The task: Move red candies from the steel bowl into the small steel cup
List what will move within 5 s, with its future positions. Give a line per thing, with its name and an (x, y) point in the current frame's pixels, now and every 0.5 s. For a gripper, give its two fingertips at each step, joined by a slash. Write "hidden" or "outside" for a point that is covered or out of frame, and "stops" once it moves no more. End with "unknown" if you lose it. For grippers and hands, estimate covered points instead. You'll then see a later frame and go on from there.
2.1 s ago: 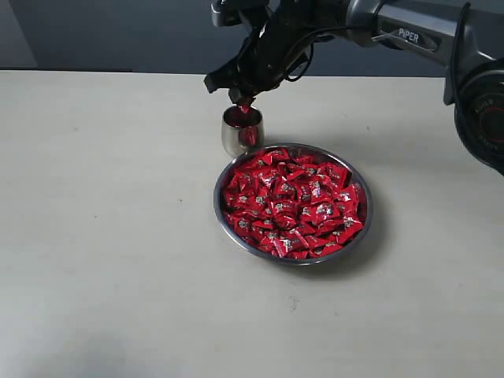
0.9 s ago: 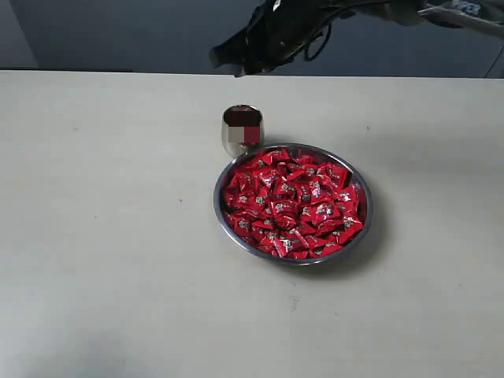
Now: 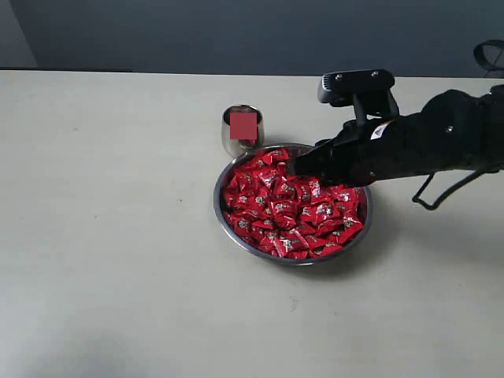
red wrapped candy: (322, 212) (322, 212) (322, 212) (318, 204) (314, 162) (296, 97) (250, 88) (244, 99) (244, 99) (243, 106) (245, 124)
robot's right gripper: (305, 171)/(327, 167) (327, 188)/(349, 184) (312, 214)/(333, 212) (308, 212)/(317, 211) (308, 162)/(317, 162) (299, 81)/(308, 80) (247, 77)/(255, 74) (246, 102)/(254, 98) (242, 95)/(250, 91) (241, 101)/(249, 97) (233, 107)/(254, 97)

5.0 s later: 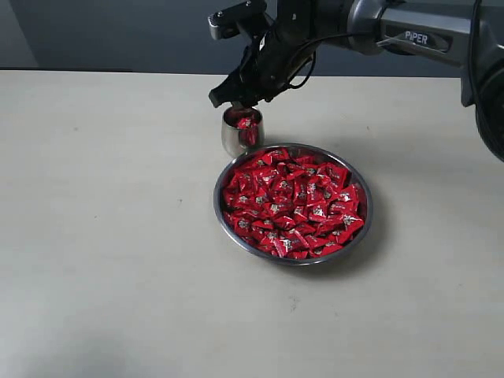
red wrapped candy: (313, 192) (313, 192) (313, 192) (313, 192) (313, 192) (313, 192) (314, 193) (314, 195) (314, 180) (289, 145) (247, 104)
robot's right gripper: (233, 107)/(254, 97) (235, 87)/(258, 78) (278, 83)/(301, 76) (323, 150)/(345, 148) (307, 172)/(334, 169) (303, 187)/(329, 184) (297, 190)/(322, 187) (306, 195)/(316, 193) (305, 180)/(316, 179) (293, 106)/(304, 105) (237, 83)/(247, 83)

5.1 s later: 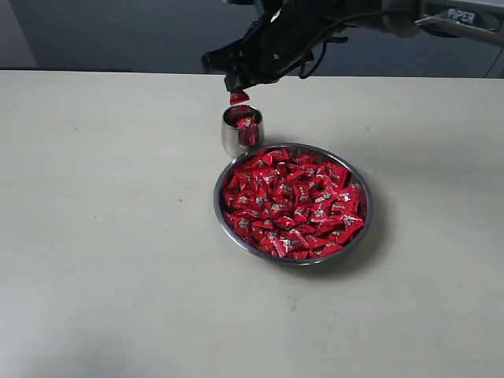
red wrapped candy: (239, 95) (238, 98) (237, 100) (238, 104) (242, 117) (245, 124) stops
red wrapped candy: (345, 209) (345, 209) (345, 209) (345, 209) (345, 209) (345, 209) (345, 209) (345, 209) (345, 209) (346, 213) (347, 219)
robot's right gripper: (226, 86)/(235, 85) (224, 95)/(234, 94) (227, 93)/(237, 91) (222, 92)/(245, 88) (226, 101)/(244, 97) (239, 75)/(259, 71) (303, 114)/(325, 112) (301, 133)/(323, 132) (316, 157)/(337, 153) (335, 213)/(356, 209) (336, 229)/(357, 225)

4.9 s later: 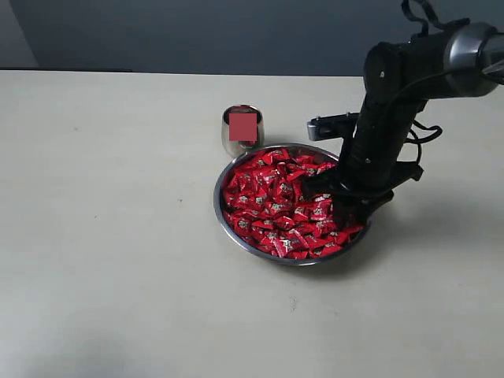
red wrapped candy: (347, 218) (348, 219) (350, 204) (351, 189) (353, 180) hidden hidden hidden hidden hidden hidden
robot's right gripper: (336, 228)/(356, 224) (339, 233)/(359, 228) (344, 234)/(358, 231) (348, 218)/(361, 214) (333, 164)/(346, 160) (271, 87)/(284, 86) (224, 86)/(236, 83) (221, 90)/(234, 88) (231, 98)/(243, 95) (232, 103)/(244, 100) (225, 106)/(249, 101)

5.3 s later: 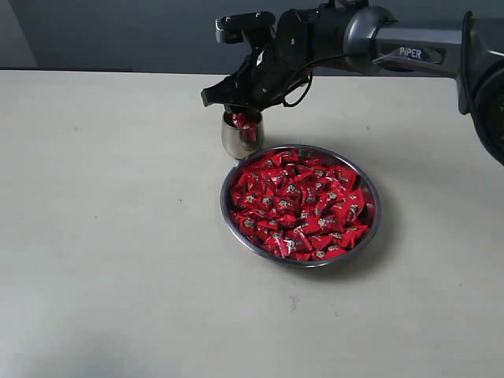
red wrapped candy: (335, 195) (335, 195) (335, 195) (335, 195) (335, 195) (334, 195) (331, 197) (329, 200) (328, 180) (291, 144) (259, 107)
robot's right gripper: (226, 109)/(250, 104) (232, 85)/(254, 81) (317, 122)/(343, 122) (313, 153)/(337, 155) (320, 189)/(344, 191) (308, 198)/(331, 203) (308, 203)/(331, 208) (315, 208)/(325, 210) (317, 180)/(328, 181) (287, 118)/(297, 117) (250, 94)/(260, 93)

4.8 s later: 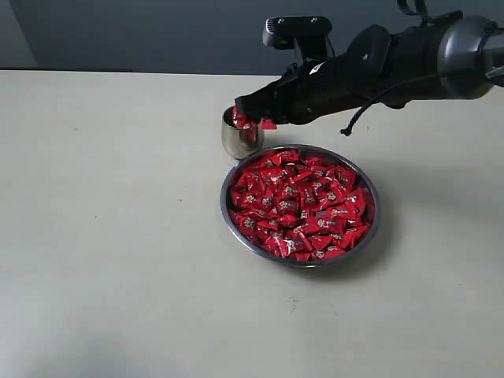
red wrapped candy: (269, 123) (252, 101) (252, 103) (256, 102) (254, 106) (248, 117) (246, 124) (245, 123) (244, 116) stops
robot's right gripper: (260, 112)/(270, 111) (238, 87)/(248, 86) (247, 95)/(257, 93) (248, 92)/(257, 89) (242, 97)/(251, 94) (239, 106)/(248, 103) (241, 116)/(250, 113) (235, 120)/(257, 111) (230, 102)/(252, 93) (231, 83)/(255, 74) (267, 88)/(293, 80)

